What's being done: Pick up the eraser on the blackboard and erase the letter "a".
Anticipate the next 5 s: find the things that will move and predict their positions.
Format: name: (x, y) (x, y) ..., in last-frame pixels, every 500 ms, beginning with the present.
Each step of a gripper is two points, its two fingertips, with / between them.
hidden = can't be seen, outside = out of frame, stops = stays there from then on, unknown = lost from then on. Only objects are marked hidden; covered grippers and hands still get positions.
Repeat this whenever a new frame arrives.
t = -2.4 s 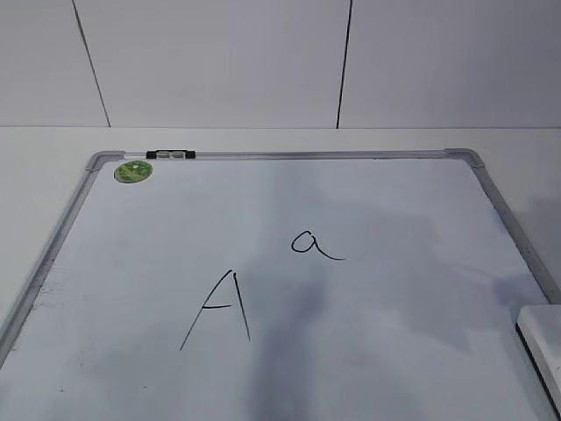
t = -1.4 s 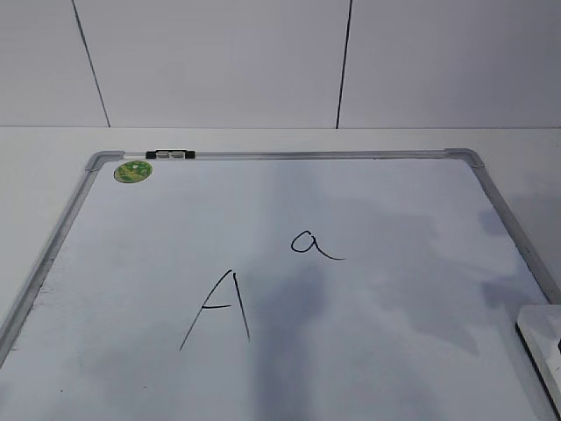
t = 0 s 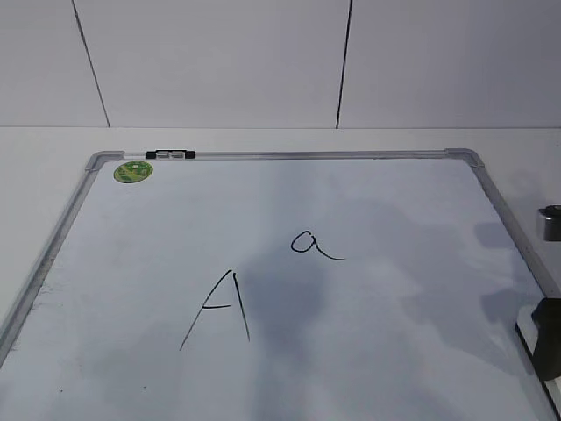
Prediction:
white board eraser: (559, 361) (559, 361) (559, 361) (559, 361) (559, 361) (559, 361) (559, 353) (559, 342) (559, 332) (559, 338) (559, 339)
right gripper: (542, 379)/(559, 370) (541, 377)/(559, 368) (540, 375)/(559, 366) (539, 375)/(559, 366) (539, 377)/(559, 367) (539, 378)/(559, 368) (543, 370)/(559, 360) (549, 359)/(559, 350) outside outside outside

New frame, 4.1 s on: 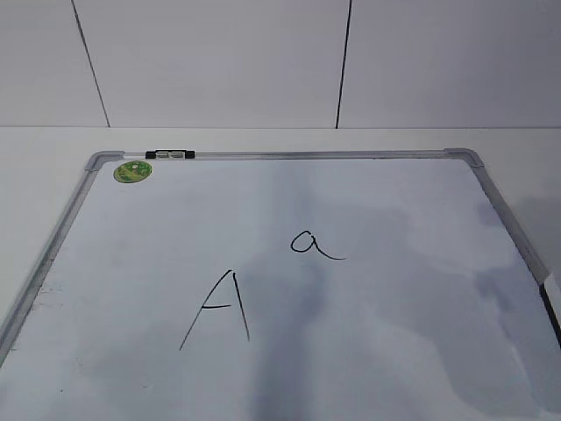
white board eraser: (559, 333) (559, 339) (559, 339) (559, 337) (559, 336) (559, 335) (559, 334) (559, 333) (559, 332) (559, 328) (554, 296)
left gripper: outside outside outside outside (0, 249)/(10, 246) (2, 247)/(23, 245) (8, 258)/(36, 256) (14, 275)/(39, 273) (19, 283)/(41, 281) (29, 282)/(39, 281) (29, 282)/(39, 281)
right gripper: outside outside outside (559, 353)/(559, 344) (559, 352)/(559, 343) (559, 351)/(559, 343) (559, 350)/(559, 341) (559, 348)/(559, 340) (559, 347)/(559, 339) (558, 342)/(559, 333) (532, 301)/(559, 291)

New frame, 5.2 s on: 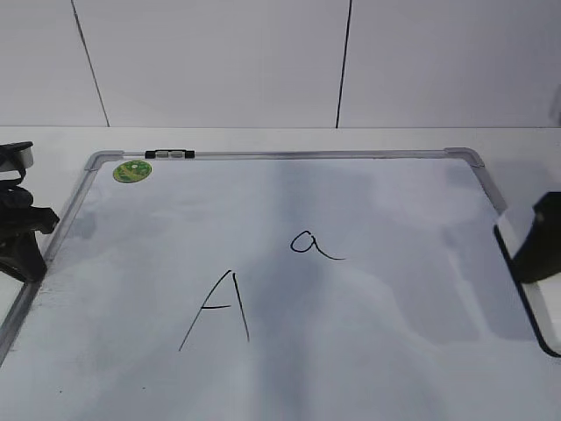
white board eraser: (551, 281) (405, 246) (352, 244) (352, 244) (353, 243) (350, 245) (328, 244) (310, 198) (397, 210) (511, 273) (559, 294)
right gripper: (520, 282)/(559, 270) (375, 248)/(433, 230) (323, 245)/(375, 226) (324, 245)/(375, 226) (325, 246)/(376, 226) (321, 249)/(372, 227) (300, 250)/(350, 224) (280, 205)/(337, 177) (363, 215)/(426, 186) (477, 277)/(532, 253) (531, 301)/(559, 284)

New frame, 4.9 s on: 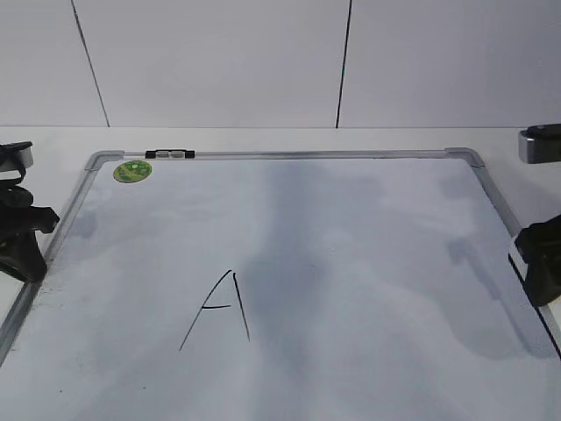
white board eraser: (559, 297) (546, 277) (533, 259) (521, 244) (511, 249) (507, 251) stops
left gripper: (29, 282)/(39, 281) (29, 282)/(39, 281) (29, 282)/(39, 281) (29, 282)/(39, 281) (29, 282)/(39, 281) (29, 282)/(39, 281) (29, 282)/(39, 281) (17, 272)/(40, 270) (0, 255)/(34, 253) outside outside
right gripper: (535, 305)/(559, 288) (514, 276)/(559, 266) (501, 258)/(559, 246) (488, 240)/(555, 233) (482, 245)/(542, 239) (488, 227)/(548, 222) (524, 194)/(559, 190) outside outside outside outside

